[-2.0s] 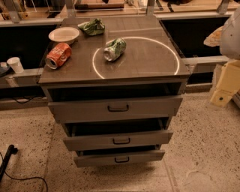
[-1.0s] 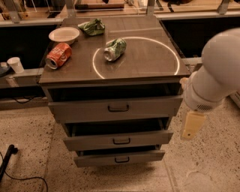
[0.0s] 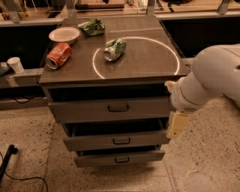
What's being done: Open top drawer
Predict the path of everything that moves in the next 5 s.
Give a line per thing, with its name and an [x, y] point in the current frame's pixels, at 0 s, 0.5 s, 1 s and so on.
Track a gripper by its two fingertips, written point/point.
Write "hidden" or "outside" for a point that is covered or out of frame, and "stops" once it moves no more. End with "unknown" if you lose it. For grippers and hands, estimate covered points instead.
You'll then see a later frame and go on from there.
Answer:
grey drawer with black handle: [116, 104] [116, 104] [116, 104] [116, 104] [116, 104] [116, 105] [116, 109] [117, 117] [118, 121] stops
robot gripper with yellow fingers: [165, 83]/[170, 138] [152, 89]/[160, 138] [143, 92]/[153, 136] [141, 94]/[151, 132] [140, 95]/[148, 128] [139, 96]/[147, 126] [140, 104]/[151, 135] [149, 118]/[162, 150] [153, 118]/[168, 150] [153, 113]/[165, 140] [146, 110]/[153, 123]

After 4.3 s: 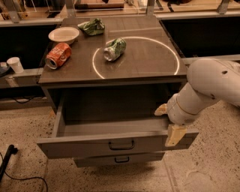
grey drawer with black handle: [118, 122] [118, 122] [118, 122] [118, 122] [118, 123] [118, 123] [118, 124] [118, 124] [118, 124] [118, 126] [119, 131]
robot gripper with yellow fingers: [155, 114]/[169, 145] [148, 111]/[157, 129] [140, 117]/[145, 126] [133, 125]/[137, 129] [132, 128]/[135, 132] [131, 130]/[134, 134] [130, 131]/[133, 134] [128, 130]/[131, 133] [126, 132]/[129, 135] [125, 137]/[128, 141] [127, 145]/[131, 149]

